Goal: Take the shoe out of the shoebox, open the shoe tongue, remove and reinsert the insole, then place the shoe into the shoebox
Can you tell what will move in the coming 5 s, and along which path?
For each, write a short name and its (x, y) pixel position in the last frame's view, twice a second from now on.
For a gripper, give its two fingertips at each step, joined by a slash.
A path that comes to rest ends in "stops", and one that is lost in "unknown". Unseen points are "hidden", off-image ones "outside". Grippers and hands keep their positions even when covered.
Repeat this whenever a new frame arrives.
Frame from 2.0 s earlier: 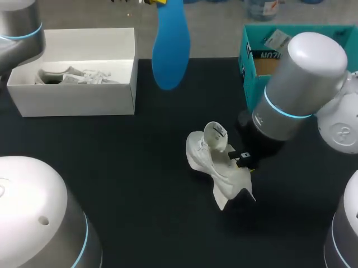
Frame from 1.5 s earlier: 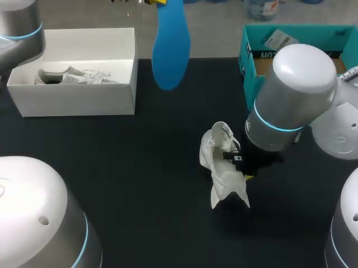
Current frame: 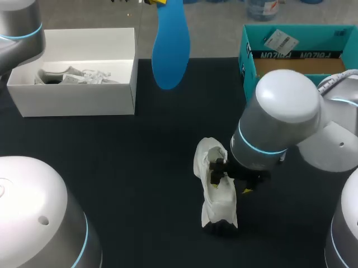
robot's right gripper: (217, 187)/(241, 190) (224, 174)/(257, 177) (224, 173)/(257, 177) (217, 160)/(247, 173) (219, 142)/(241, 158) (219, 132)/(230, 151) (219, 126)/(226, 148) (210, 109)/(215, 130) (209, 103)/(212, 123) stops

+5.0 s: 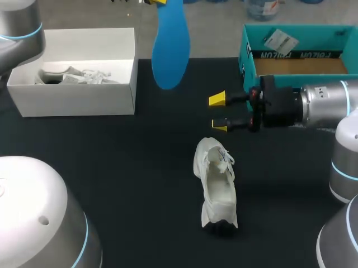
blue and black insole: (171, 38) (171, 38) (171, 38) (171, 38) (165, 39) (155, 48) (154, 64) (155, 72) (155, 71) (152, 80) (164, 99)
robot's left gripper: (166, 1)/(166, 0) (166, 1)/(166, 0) (166, 1)/(166, 0) (166, 1)/(166, 0) (164, 1)/(163, 0) (145, 30)/(144, 30) (145, 60)/(145, 61) (145, 60)/(145, 62) (146, 56)/(146, 58) (141, 75)/(141, 77) (157, 103)/(156, 105)
robot's right gripper: (209, 103)/(212, 123) (209, 102)/(212, 123) (208, 90)/(209, 115) (206, 81)/(206, 108) stops

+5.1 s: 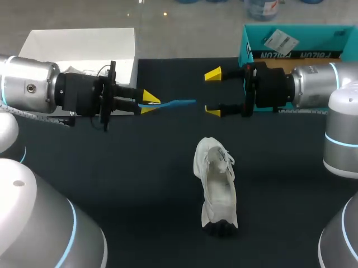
blue and black insole: (167, 104) (171, 103) (170, 103) (171, 105) (189, 109) (202, 106) (202, 100) (203, 99) (203, 102) stops
robot's left gripper: (160, 102)/(160, 104) (163, 102)/(163, 104) (164, 103)/(163, 105) (163, 107)/(163, 108) (184, 112)/(184, 114) (204, 109)/(203, 111) (199, 105)/(198, 107) (196, 97)/(192, 109) (179, 82)/(165, 110) (172, 69)/(149, 94) (175, 66)/(150, 89)
robot's right gripper: (205, 79)/(205, 107) (205, 79)/(205, 107) (205, 79)/(205, 107) (205, 79)/(205, 107) (205, 79)/(205, 107) (205, 83)/(205, 104) (205, 93)/(205, 94) stops

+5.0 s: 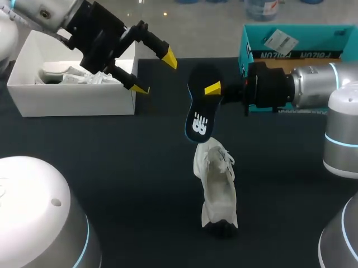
blue and black insole: (203, 103) (203, 103) (203, 103) (202, 104) (201, 111) stops
robot's left gripper: (175, 66)/(150, 89) (195, 45)/(164, 64) (212, 47)/(178, 61) (213, 46)/(177, 57) (213, 46)/(177, 57) (209, 41)/(175, 57) (179, 60)/(153, 84) (159, 77)/(144, 104) (156, 79)/(146, 108) (158, 76)/(148, 105) (184, 87)/(175, 115)
robot's right gripper: (205, 93)/(205, 94) (205, 93)/(205, 94) (205, 93)/(205, 94) (204, 95)/(204, 96) (203, 101)/(203, 102) stops

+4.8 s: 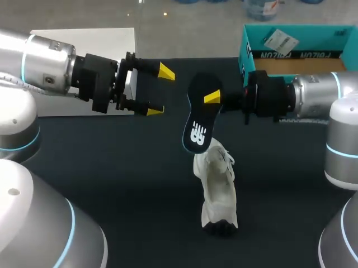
blue and black insole: (202, 112) (202, 112) (202, 112) (202, 112) (201, 112) (196, 113) (192, 112) stops
robot's left gripper: (174, 80)/(165, 109) (192, 91)/(183, 118) (199, 91)/(192, 114) (198, 102)/(197, 104) (198, 102)/(198, 104) (190, 103)/(190, 104) (186, 102)/(186, 104) stops
robot's right gripper: (204, 101)/(204, 103) (204, 101)/(204, 103) (204, 101)/(204, 103) (204, 101)/(204, 103) (205, 100)/(205, 103) (217, 104)/(220, 121) (226, 96)/(230, 118) (226, 96)/(230, 118) (226, 97)/(230, 118) (240, 115)/(245, 122) (267, 129)/(278, 131)

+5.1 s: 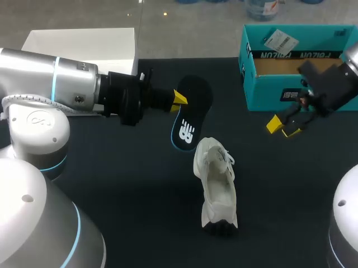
blue and black insole: (192, 112) (192, 112) (192, 112) (192, 112) (192, 112) (192, 112) (192, 112) (191, 113) (189, 116) (182, 135) (181, 164)
robot's left gripper: (186, 102)/(186, 104) (186, 102)/(186, 104) (186, 102)/(186, 104) (186, 102)/(186, 104) (186, 102)/(186, 104) (186, 102)/(186, 104) (186, 102)/(186, 104) (186, 102)/(186, 104) (186, 102)/(186, 104) (175, 126)/(175, 127) (177, 154)/(177, 155)
robot's right gripper: (270, 131)/(283, 134) (270, 128)/(289, 135) (277, 133)/(295, 130) (288, 149)/(300, 135) (304, 153)/(313, 133) (320, 156)/(325, 135) stops

